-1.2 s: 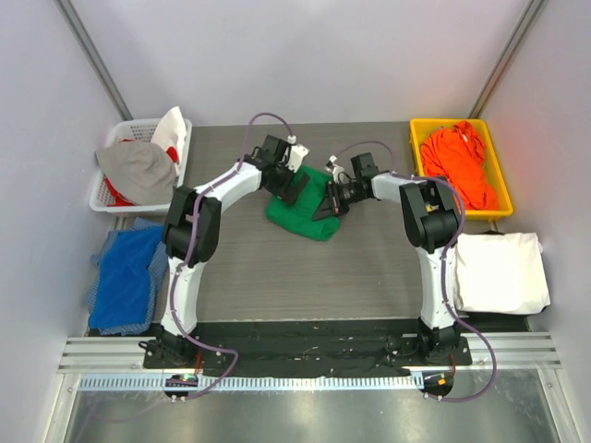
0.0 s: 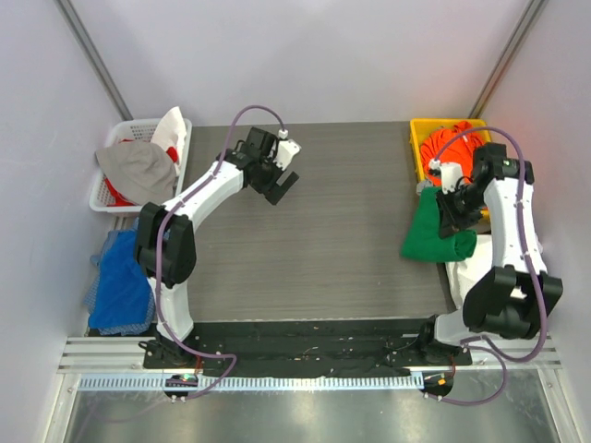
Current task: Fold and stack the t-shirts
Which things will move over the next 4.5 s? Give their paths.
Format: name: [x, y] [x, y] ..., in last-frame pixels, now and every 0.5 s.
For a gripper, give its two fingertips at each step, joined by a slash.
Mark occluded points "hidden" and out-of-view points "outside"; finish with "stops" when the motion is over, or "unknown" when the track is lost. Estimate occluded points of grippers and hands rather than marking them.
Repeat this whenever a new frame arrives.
green t-shirt: [438, 229] [464, 246] [486, 258] [501, 262] [506, 262] stops
robot's left gripper: [257, 178]/[279, 198] [256, 185]/[277, 205] [256, 189]/[276, 209] [257, 190]/[277, 210] [258, 191]/[278, 211] [258, 191]/[279, 211] [255, 203]/[275, 223] [246, 185]/[270, 205] [215, 179]/[247, 192] [202, 185]/[236, 190]
robot's right gripper: [442, 235]/[443, 234] [479, 258]/[480, 257] [515, 281]/[517, 280] [524, 275]/[526, 275] [528, 262]/[546, 259] [542, 239]/[568, 235] [514, 260]/[537, 257] [510, 212]/[544, 209] [430, 188]/[462, 181] [386, 170]/[415, 163]

